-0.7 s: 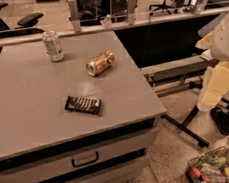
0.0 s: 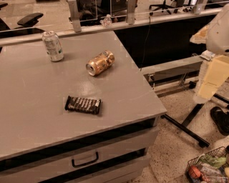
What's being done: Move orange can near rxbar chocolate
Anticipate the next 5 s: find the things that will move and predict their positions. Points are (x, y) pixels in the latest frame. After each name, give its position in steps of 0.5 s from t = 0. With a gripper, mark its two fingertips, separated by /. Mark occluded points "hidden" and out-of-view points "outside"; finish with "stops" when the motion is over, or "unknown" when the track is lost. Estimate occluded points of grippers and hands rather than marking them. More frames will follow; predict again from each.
robot gripper: (190, 41)/(198, 102) (169, 35)/(186, 90) (147, 29)/(174, 79) (129, 28)/(154, 79) (121, 24)/(143, 75) (117, 23)/(140, 72) (109, 25)/(133, 69) (100, 29)/(126, 68) (95, 38)/(117, 69) (94, 46)/(111, 68) (95, 49)/(109, 65)

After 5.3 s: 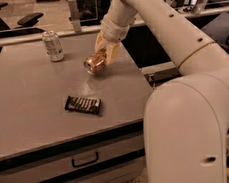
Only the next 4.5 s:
orange can: (98, 61) (98, 62) (97, 69) (96, 76) (95, 79) (95, 81) (97, 83) (99, 84) stops
robot gripper: (96, 51)/(108, 63) (97, 53)/(109, 65) (96, 59)/(108, 72) (95, 66)/(106, 80) (94, 69)/(105, 83) (94, 71)/(104, 85) (94, 68)/(111, 90) (95, 62)/(119, 95) (98, 55)/(122, 94) (119, 45)/(135, 89)

